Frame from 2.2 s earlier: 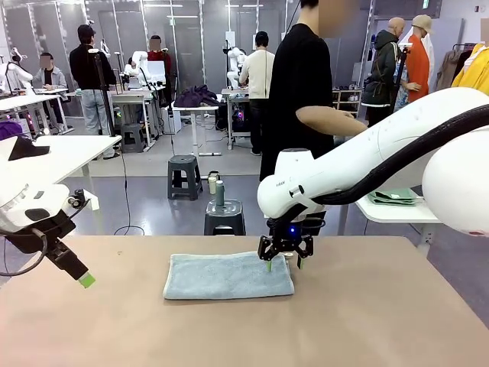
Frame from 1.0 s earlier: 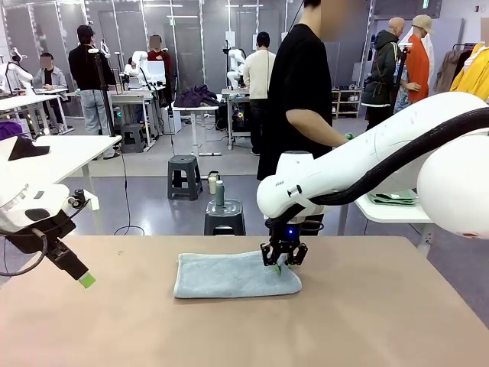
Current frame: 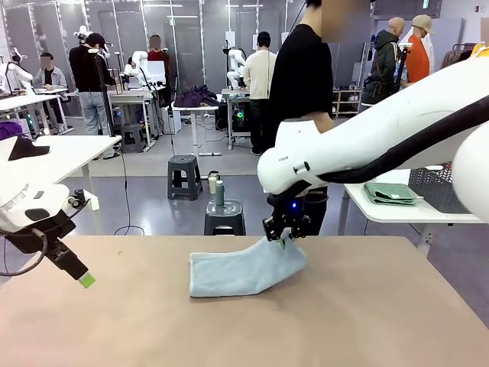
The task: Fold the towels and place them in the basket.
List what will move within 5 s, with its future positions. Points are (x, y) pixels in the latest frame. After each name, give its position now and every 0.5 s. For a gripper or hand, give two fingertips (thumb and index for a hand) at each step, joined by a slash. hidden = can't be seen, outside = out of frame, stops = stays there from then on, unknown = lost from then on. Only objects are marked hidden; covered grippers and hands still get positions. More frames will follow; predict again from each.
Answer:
light blue towel: (249, 269) (249, 267) (234, 270) (224, 272) stops
hand on the left: outside (362, 173)/(353, 178) (364, 175)/(357, 180) outside outside outside outside outside (368, 194)/(364, 203) outside outside
robot's right gripper: (287, 247)/(284, 248) (271, 239)/(268, 239) (234, 255)/(231, 255) (213, 265)/(210, 265) (218, 257)/(205, 258) (220, 246)/(197, 248) (228, 242)/(197, 242) (225, 242)/(193, 244) (225, 242)/(193, 244) (226, 241)/(194, 242) (250, 241)/(218, 234)

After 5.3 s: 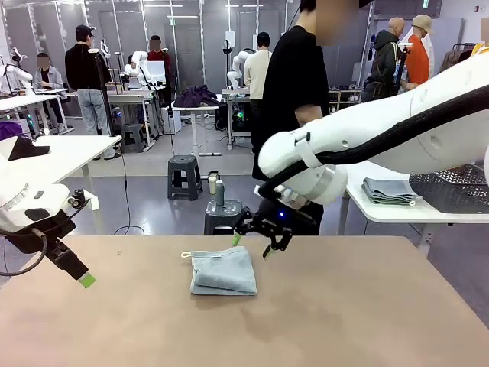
light blue towel: (224, 272) (224, 272) (224, 272) (221, 272) (214, 272) (209, 273) (207, 273) (210, 275) (253, 277) (307, 279) (361, 281)
white towel: hidden hidden hidden hidden hidden hidden (353, 134) (359, 115) (345, 125) (325, 142) (306, 159)
green towel: hidden hidden (348, 142) (348, 142) (348, 142) (348, 142) hidden (344, 130) (345, 135) (347, 140) (348, 146)
hand on the right: outside outside (336, 141)/(346, 139) (334, 141)/(344, 139) (331, 141)/(341, 140) (333, 144)/(342, 143) (351, 124)/(356, 125) (357, 86)/(360, 87) (340, 91)/(342, 93) (319, 108)/(319, 111) (298, 125)/(296, 129)
robot's right gripper: (262, 256)/(234, 243) (264, 272)/(240, 256) (255, 276)/(233, 260) (244, 276)/(222, 259) (236, 273)/(223, 263) (231, 272)/(228, 270) (229, 272)/(228, 271) (230, 272)/(229, 271) (274, 266)/(273, 265) (340, 267)/(339, 266) (384, 276)/(383, 276)

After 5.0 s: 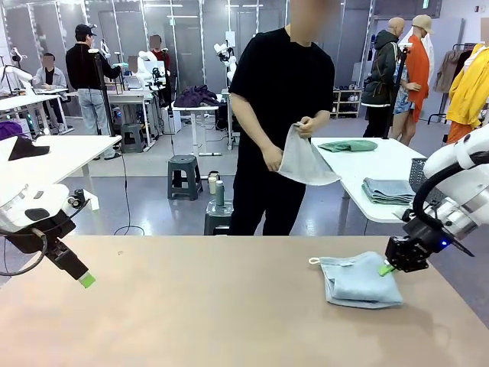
light blue towel: (361, 281) (368, 281) (371, 283) stops
white towel: (306, 159) (269, 161) (242, 165) (229, 181) (232, 208) (237, 223) (232, 230) (223, 232) (213, 234) (212, 258) (219, 292)
hand on the left: (283, 158)/(279, 170) (247, 160)/(245, 171) (223, 166)/(222, 176) (211, 171)/(208, 180) (208, 180)/(204, 187) (210, 193)/(205, 200) (199, 195)/(195, 201) (181, 186)/(175, 192) (164, 177)/(155, 183) (161, 204)/(152, 206) (180, 245)/(171, 241)
hand on the right: (298, 125)/(296, 129) (257, 125)/(254, 130) (232, 127)/(229, 133) (231, 147)/(229, 154) (250, 182)/(250, 189) (263, 196)/(265, 203) (265, 198)/(268, 204) (269, 187)/(275, 193) (273, 176)/(281, 183) (275, 202)/(283, 206) (276, 238)/(287, 239)
robot's left gripper: (90, 284)/(73, 266) (90, 284)/(73, 266) (90, 284)/(73, 266) (90, 284)/(73, 266) (90, 284)/(73, 266) (90, 284)/(73, 266) (91, 276)/(74, 258) (78, 237)/(60, 221) (66, 253)/(50, 236) (60, 255)/(45, 238) (61, 256)/(46, 239)
robot's right gripper: (384, 276)/(383, 276) (396, 276)/(392, 275) (406, 276)/(389, 269) (415, 265)/(388, 256) (418, 269)/(390, 259) (418, 269)/(390, 259) (415, 261)/(387, 253) (389, 233)/(362, 237) (370, 236)/(339, 247) (368, 228)/(336, 239) (366, 228)/(335, 240)

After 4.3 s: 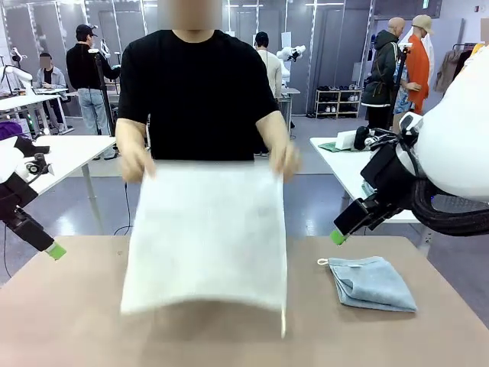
white towel: (208, 236) (219, 291) stops
green towel: (348, 146) (348, 146) (348, 146) (348, 146) (348, 146) hidden hidden (344, 136) (344, 145) (371, 133) (404, 116)
hand on the left: (153, 171)/(143, 177) (174, 253)/(165, 248) (189, 232)/(180, 231) (170, 232)/(165, 240) (235, 227)/(228, 235) (308, 202)/(301, 209) (334, 170)/(331, 177) (355, 144)/(355, 152) (359, 146)/(358, 156) (384, 119)/(384, 128) (415, 86)/(417, 93)
hand on the right: (276, 170)/(285, 177) (274, 252)/(280, 249) (280, 219)/(299, 225) (276, 204)/(281, 210) (283, 199)/(285, 206) outside outside outside (336, 123)/(342, 128) (357, 104)/(363, 108) (383, 80)/(389, 83)
robot's left gripper: (61, 256)/(46, 239) (61, 256)/(46, 239) (61, 256)/(46, 239) (61, 256)/(46, 239) (65, 264)/(59, 240) (70, 305)/(96, 262) (115, 321)/(131, 280) (123, 351)/(137, 312) (126, 353)/(138, 314) (132, 348)/(147, 311) (134, 352)/(148, 318)
robot's right gripper: (367, 228)/(336, 239) (366, 228)/(335, 240) (366, 228)/(335, 240) (367, 228)/(335, 240) (352, 233)/(326, 256) (322, 244)/(311, 285) (303, 270)/(296, 313) (294, 299)/(288, 342) (283, 307)/(279, 350) (285, 311)/(282, 354) (285, 313)/(285, 354)

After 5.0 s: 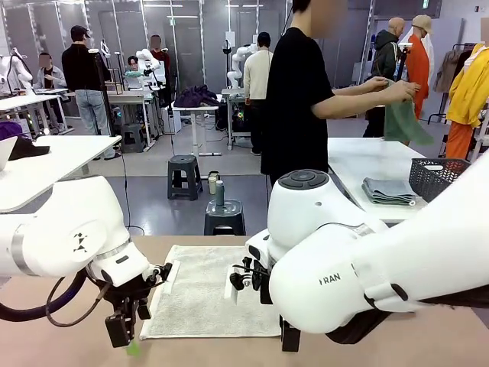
green towel: (404, 116) (387, 133) (369, 150) (356, 161) (355, 156) (355, 155) (356, 157) (356, 158) (358, 157) (360, 165) (358, 173)
hand on the left: (415, 86)/(417, 93) (405, 113)/(406, 120) (396, 140)/(395, 148) (388, 160)/(385, 169) (370, 167)/(365, 175) (342, 178)/(337, 187) (325, 189)/(321, 197) (333, 184)/(328, 194) (353, 162)/(349, 172) (375, 155)/(370, 163) (377, 162)/(373, 171)
hand on the right: (383, 80)/(389, 83) (368, 106)/(374, 109) (353, 131)/(359, 134) outside (344, 136)/(351, 138) (351, 140)/(357, 142) (357, 151)/(364, 151) (357, 163)/(366, 160) (359, 155)/(367, 153) (359, 145)/(366, 145) (354, 152)/(360, 155)
robot's left gripper: (134, 352)/(148, 318) (136, 358)/(148, 324) (141, 361)/(152, 326) (148, 356)/(158, 323) (150, 354)/(159, 321) (159, 348)/(164, 323) (160, 341)/(162, 330) (163, 334)/(163, 334) stops
robot's right gripper: (285, 313)/(285, 354) (282, 318)/(285, 356) (284, 322)/(287, 358) (283, 320)/(285, 354) (282, 320)/(283, 354) (281, 327)/(282, 354) (281, 329)/(281, 342) (281, 334)/(281, 335) stops

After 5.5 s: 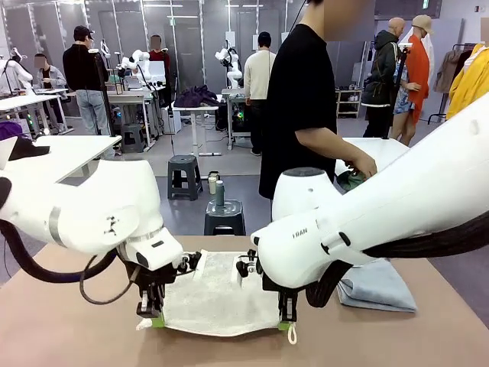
green towel: (354, 180) hidden hidden hidden hidden hidden (390, 184) (390, 184) (390, 184) hidden hidden
hand on the left: (374, 171)/(371, 181) outside outside outside (411, 180)/(405, 188) (412, 185)/(405, 193) outside outside (372, 185)/(369, 194) (381, 189)/(376, 198) (395, 196)/(389, 205)
hand on the right: (348, 164)/(354, 168) outside outside outside outside (412, 187)/(420, 193) outside outside outside outside outside
robot's left gripper: (161, 324)/(161, 324) (158, 311)/(158, 311) (157, 284)/(157, 284) (164, 275)/(164, 274) (171, 273)/(171, 273) (173, 271)/(173, 271) (174, 269)/(178, 257) (173, 266)/(179, 247) (172, 262)/(175, 237) (137, 255)/(120, 229) (91, 284)/(66, 257)
robot's right gripper: (283, 330)/(283, 331) (285, 314)/(285, 316) (280, 289)/(280, 290) (273, 268)/(273, 269) (275, 267)/(275, 268) (274, 267)/(274, 270) (272, 257)/(272, 269) (272, 245)/(271, 266) (276, 241)/(272, 261) (297, 241)/(273, 258) (296, 261)/(265, 271)

